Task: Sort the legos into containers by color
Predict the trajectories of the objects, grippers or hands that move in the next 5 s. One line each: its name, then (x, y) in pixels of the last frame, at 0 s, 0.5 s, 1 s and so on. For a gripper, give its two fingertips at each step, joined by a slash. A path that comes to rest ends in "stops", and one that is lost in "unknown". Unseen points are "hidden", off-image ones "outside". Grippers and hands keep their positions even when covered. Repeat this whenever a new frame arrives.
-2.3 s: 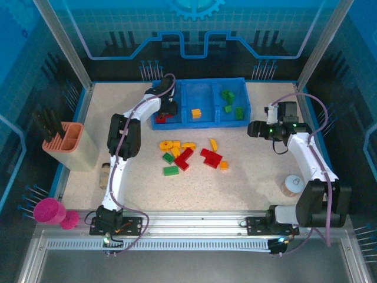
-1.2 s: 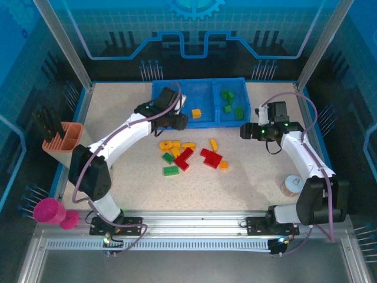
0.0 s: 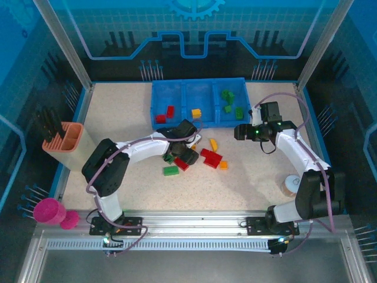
long yellow brick: (188, 146) hidden (189, 144) (189, 138) stops
robot's left gripper: (183, 151)/(193, 159) (185, 153)/(193, 159) (184, 152)/(188, 154) (162, 96)/(167, 97) (162, 101)/(167, 101) (163, 101)/(171, 101) (161, 114)/(174, 119) (170, 153)/(184, 163) (175, 157)/(188, 169) (177, 160)/(188, 170) (176, 157)/(186, 164)
robot's right gripper: (237, 134)/(252, 134) (238, 135)/(254, 135) (236, 135)/(253, 136) (233, 136)/(250, 136) (231, 136)/(247, 136) (231, 137)/(248, 137) (230, 137)/(247, 137) (226, 132)/(242, 132) (225, 134)/(241, 134) stops

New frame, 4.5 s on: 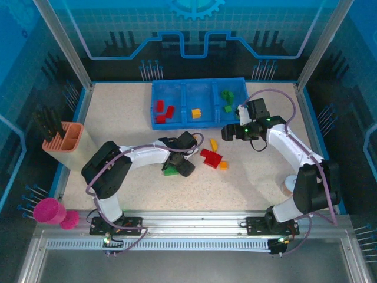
yellow curved brick: (213, 144) (213, 144) hidden hidden hidden (216, 146) (216, 143) (206, 117) (199, 105) (199, 110) hidden
robot's left gripper: (176, 160)/(187, 170) (176, 157)/(186, 165) (158, 104)/(171, 107) (160, 101)/(171, 103) (160, 103)/(174, 105) (159, 87)/(175, 88) (158, 83)/(175, 84) (153, 95)/(169, 97) (141, 131)/(158, 132) (143, 141)/(159, 141) (150, 160)/(167, 159)
robot's right gripper: (224, 135)/(241, 134) (224, 135)/(241, 134) (215, 145)/(231, 142) (209, 142)/(224, 139) (208, 144)/(222, 141) (211, 145)/(218, 143) (214, 143)/(218, 142) (204, 118)/(208, 117) (194, 103)/(198, 101) (194, 106)/(200, 103) (192, 108)/(201, 103)

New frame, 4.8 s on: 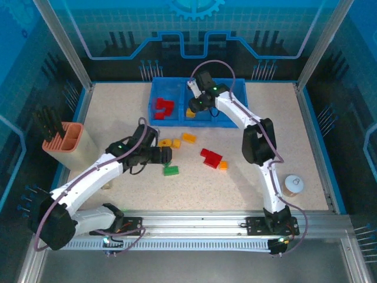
short green brick: (165, 161) hidden hidden hidden hidden hidden hidden hidden (232, 116) stops
robot's left gripper: (151, 154)/(168, 154) (153, 161)/(169, 159) (157, 163)/(171, 161) (161, 161)/(166, 161) (176, 143)/(181, 144) (217, 107)/(222, 108) (219, 101)/(223, 102) (220, 100)/(230, 101) (221, 100)/(232, 102) (217, 93)/(230, 95) (183, 99)/(198, 102)
robot's right gripper: (193, 107)/(200, 103) (195, 123)/(205, 117) (203, 136)/(214, 129) (204, 138)/(216, 132) (214, 143)/(227, 138) (229, 157)/(244, 155) (230, 166)/(244, 166) (224, 167)/(238, 167) (220, 164)/(232, 164) (224, 165)/(231, 164) (223, 153)/(229, 152)

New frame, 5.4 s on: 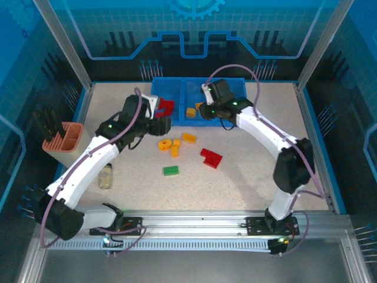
robot's left gripper: (151, 120)/(167, 122) (146, 155)/(162, 157) (151, 164)/(167, 166) (158, 171)/(175, 172) (164, 171)/(181, 172) (167, 170)/(179, 171) (199, 126)/(211, 129) (220, 107)/(231, 111) (227, 103)/(237, 107) (227, 108)/(237, 112) (226, 104)/(239, 110)
robot's right gripper: (203, 111)/(209, 109) (189, 104)/(194, 102) (189, 108)/(196, 105) (190, 111)/(198, 107) (195, 110)/(205, 105) (215, 120)/(228, 115) (233, 148)/(248, 146) (236, 166)/(254, 167) (231, 165)/(248, 165) (229, 163)/(246, 163) (228, 164)/(245, 164)

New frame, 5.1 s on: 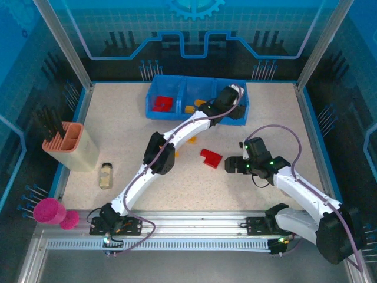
blue three-compartment tray: (197, 100) (197, 113) (196, 115) (196, 116) (194, 117) (196, 110) stops
short red brick: (157, 108) (163, 103) (163, 104) hidden (154, 123) hidden hidden (162, 111) stops
red rectangular brick: (167, 106) (174, 100) (175, 99) hidden (166, 114) (168, 107) (169, 102) stops
red rectangular brick: (159, 101) (167, 98) (168, 98) hidden hidden hidden hidden hidden (157, 105) stops
red rectangular brick: (167, 101) (176, 97) (177, 96) hidden (166, 111) (168, 103) (169, 99) stops
yellow square brick: (190, 110) hidden hidden (197, 107) (189, 111) (189, 104) (189, 100) stops
small orange-yellow brick: hidden hidden hidden (202, 116) (200, 117) (200, 109) (199, 104) stops
short green brick: hidden (230, 121) (229, 123) (228, 124) (227, 120) (227, 109) (226, 103) (226, 103) hidden hidden (226, 103)
long green brick: hidden (235, 116) (229, 131) (227, 137) (233, 133) (233, 119) (232, 110) (231, 110) hidden hidden (231, 110)
green rectangular brick: hidden (239, 122) (239, 124) (239, 124) (237, 119) (235, 108) (233, 101) stops
green stepped brick: hidden (226, 113) (224, 115) (224, 115) (220, 112) (218, 103) (217, 98) stops
small green square brick: hidden (222, 120) (222, 121) (221, 121) (220, 119) (219, 110) (219, 105) (218, 106) hidden hidden (218, 106)
robot's left gripper: (227, 100)/(240, 107) (233, 85)/(246, 91) (232, 94)/(242, 99) (205, 72)/(218, 77) (170, 77)/(184, 80) (158, 83)/(172, 85) (147, 94)/(163, 97) (142, 97)/(159, 99) (136, 111)/(153, 113) stops
robot's right gripper: (228, 164)/(245, 164) (228, 162)/(245, 162) (234, 159)/(251, 160) (231, 137)/(243, 140) (241, 131)/(244, 132) (243, 115)/(246, 115) (238, 108)/(244, 108) (228, 107)/(239, 106) (208, 150)/(218, 143) (209, 159)/(217, 153) (210, 155)/(221, 149)

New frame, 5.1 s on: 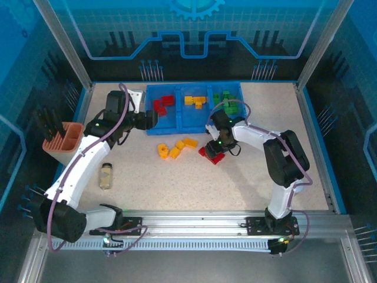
yellow ring-shaped brick: (163, 151) (163, 151) (163, 151) (163, 151) (163, 151) (163, 151) (163, 151) (163, 151) (163, 151) (168, 152) (174, 156)
yellow rectangular brick: (174, 153) (174, 153) (174, 153) (174, 153) (174, 153) (174, 153) (174, 153) (174, 153) (174, 153) (177, 155) (183, 159)
red rectangular brick: (219, 154) (222, 156) (220, 154) hidden (188, 115) (167, 105) (163, 118) hidden hidden (164, 120) hidden
robot's left gripper: (137, 113)/(154, 115) (139, 113)/(155, 116) (140, 113)/(156, 116) (141, 116)/(157, 119) (129, 120)/(147, 121) (127, 137)/(145, 137) (130, 143)/(147, 140) (125, 141)/(144, 137) (117, 137)/(136, 132) stops
robot's right gripper: (211, 155)/(222, 150) (219, 159)/(227, 158) (221, 163)/(230, 161) (221, 161)/(226, 159) (185, 112)/(190, 109) (170, 110)/(173, 107) (165, 117)/(171, 109) (160, 132)/(168, 125) (157, 147)/(168, 141) (161, 153)/(168, 149) (170, 153)/(177, 148)

